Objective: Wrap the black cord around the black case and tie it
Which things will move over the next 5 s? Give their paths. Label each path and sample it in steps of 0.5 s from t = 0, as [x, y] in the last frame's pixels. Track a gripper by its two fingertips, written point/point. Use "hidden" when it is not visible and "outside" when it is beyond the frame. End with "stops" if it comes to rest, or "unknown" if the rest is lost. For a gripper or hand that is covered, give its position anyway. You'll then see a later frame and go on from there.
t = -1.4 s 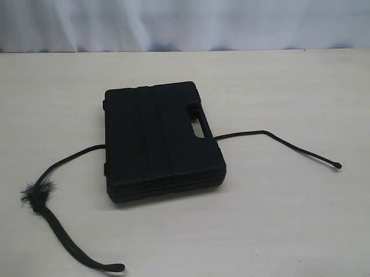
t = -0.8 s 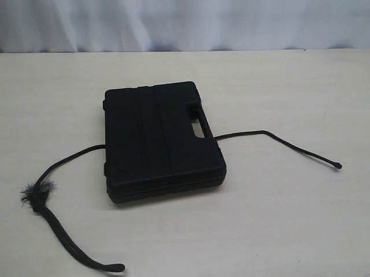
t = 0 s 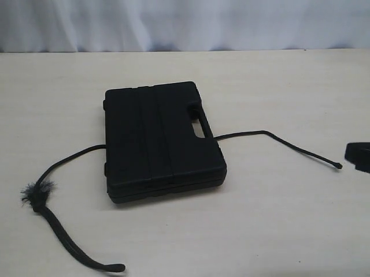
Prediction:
black plastic case: [163, 141] [163, 141] [163, 141] [163, 141] [163, 141] [163, 141] [190, 127] [194, 128] [194, 130] [187, 143] [191, 146]
black cord: [136, 176] [136, 176] [136, 176] [136, 176] [136, 176] [136, 176] [145, 178] [153, 176] [160, 175] [176, 170] [190, 166]
left gripper: outside outside outside outside [38, 145]/[49, 166] [38, 144]/[50, 164] [39, 138]/[50, 161] [107, 133]/[117, 148] [150, 124]/[160, 134] [144, 121]/[151, 131] [144, 120]/[151, 130]
right gripper: [346, 152]/[356, 167] [289, 130]/[304, 144] [233, 108]/[253, 121] [200, 104]/[222, 116] [184, 111]/[203, 123] [182, 114]/[201, 126] [194, 68]/[209, 84] [174, 70]/[191, 83] [156, 75]/[174, 87] [138, 109]/[155, 116] [126, 101]/[147, 107]

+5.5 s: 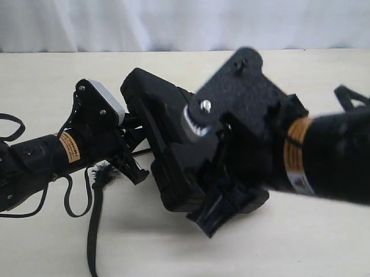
black plastic case: [191, 146] [191, 146] [191, 146] [191, 146] [191, 145] [209, 133] [225, 124] [229, 121] stops
left gripper: [145, 119]/[152, 130] [145, 119]/[152, 130] [145, 119]/[152, 130] [145, 119]/[152, 130] [145, 117]/[153, 128] [138, 111]/[147, 122] [103, 133]/[111, 142] [89, 166]/[95, 167] [104, 179]/[113, 168] [103, 178]/[112, 168] [106, 176]/[113, 168]
right gripper: [199, 173]/[223, 147] [206, 230]/[234, 185] [202, 238]/[238, 186] [198, 229]/[237, 179] [194, 206]/[230, 168] [209, 182]/[240, 154] [223, 167]/[254, 144] [227, 164]/[257, 141] stops

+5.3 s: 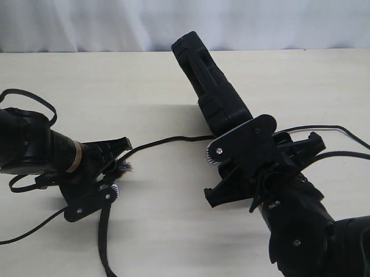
black plastic case: [229, 121] [228, 121] [227, 120] [226, 119] [221, 119] [205, 120] [196, 122] [193, 123] stops
black cord: [196, 162] [191, 148] [186, 133] [186, 120] [208, 113] [225, 115] [230, 117] [227, 117] stops
left gripper: [110, 174]/[116, 168] [100, 151]/[104, 149] [89, 127]/[93, 129] [86, 106]/[89, 112] [113, 95]/[116, 102] [141, 98]/[144, 105] [149, 100]/[152, 107] [145, 100]/[148, 108] [143, 101]/[145, 108] [142, 102]/[145, 109] [142, 104]/[145, 111]
right gripper: [227, 164]/[257, 141] [226, 164]/[257, 141] [225, 164]/[256, 141] [224, 164]/[255, 142] [220, 166]/[251, 143] [205, 169]/[237, 145] [196, 174]/[230, 148] [224, 121]/[253, 116] [251, 71]/[273, 86] [243, 83]/[263, 97] [234, 95]/[252, 107]

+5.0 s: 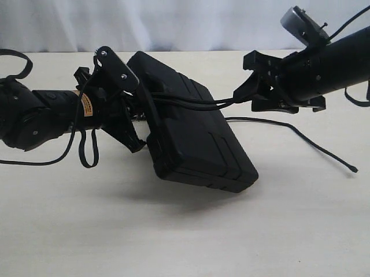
black plastic case: [191, 125] [191, 126] [190, 130] [187, 147] [188, 152] [188, 156] stops
left gripper: [142, 104]/[145, 111] [142, 104]/[145, 111] [138, 103]/[143, 109] [129, 102]/[141, 105] [153, 109]/[166, 113] [169, 116]/[182, 121] [160, 122]/[173, 125] [165, 119]/[177, 122] [165, 120]/[177, 122] [164, 121]/[177, 124] [164, 122]/[176, 126]
right gripper: [234, 95]/[252, 107] [223, 92]/[237, 103] [218, 90]/[220, 97] [218, 64]/[221, 71] [215, 59]/[219, 67] [213, 55]/[217, 63] [219, 58]/[223, 65] [235, 63]/[238, 71] [243, 67]/[247, 76] [244, 84]/[247, 95] [248, 96]/[247, 107]

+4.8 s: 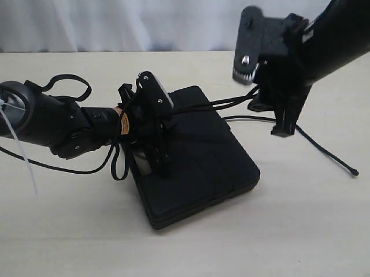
black cord: [226, 118] [226, 119] [226, 118] [225, 119] [225, 126] [224, 132] [225, 134] [225, 135] [222, 133] [209, 123] [206, 122]
left gripper: [164, 122]/[175, 126] [164, 122]/[176, 126] [164, 126]/[175, 128] [166, 122]/[177, 125] [166, 123]/[177, 125] [166, 123]/[177, 126] [165, 125]/[175, 130] [164, 126]/[173, 133] stops
right gripper: [254, 94]/[250, 107] [239, 98]/[243, 107] [253, 91]/[256, 99] [231, 103]/[235, 111] [251, 97]/[270, 102] [272, 91]/[306, 92] [301, 115]/[315, 128] [288, 125]/[306, 135] [273, 116]/[291, 126] [233, 66]/[239, 73] [199, 45]/[201, 52]

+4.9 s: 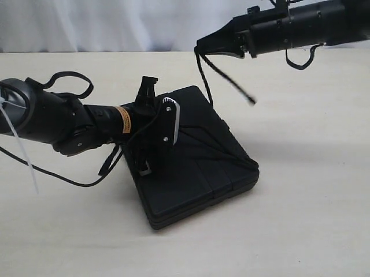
black cord: [201, 118] [224, 137] [224, 137] [222, 135] [214, 129] [206, 121] [200, 114] [202, 111] [203, 112] [201, 117] [203, 124]
left gripper: [164, 126]/[172, 135] [165, 122]/[173, 130] [165, 122]/[173, 130] [165, 122]/[173, 130] [165, 122]/[173, 130] [165, 121]/[173, 129] [166, 120]/[174, 128] [167, 119]/[175, 128] [168, 119]/[176, 127] [169, 119]/[178, 125] [168, 119]/[178, 123]
right gripper: [197, 45]/[198, 52] [210, 46]/[212, 54] [273, 106]/[279, 111] [273, 130]/[280, 136] [254, 109]/[259, 114] [231, 68]/[234, 75] [212, 31]/[214, 39] [211, 24]/[213, 33] [210, 27]/[212, 36] [203, 45]/[205, 54] [209, 83]/[211, 91]

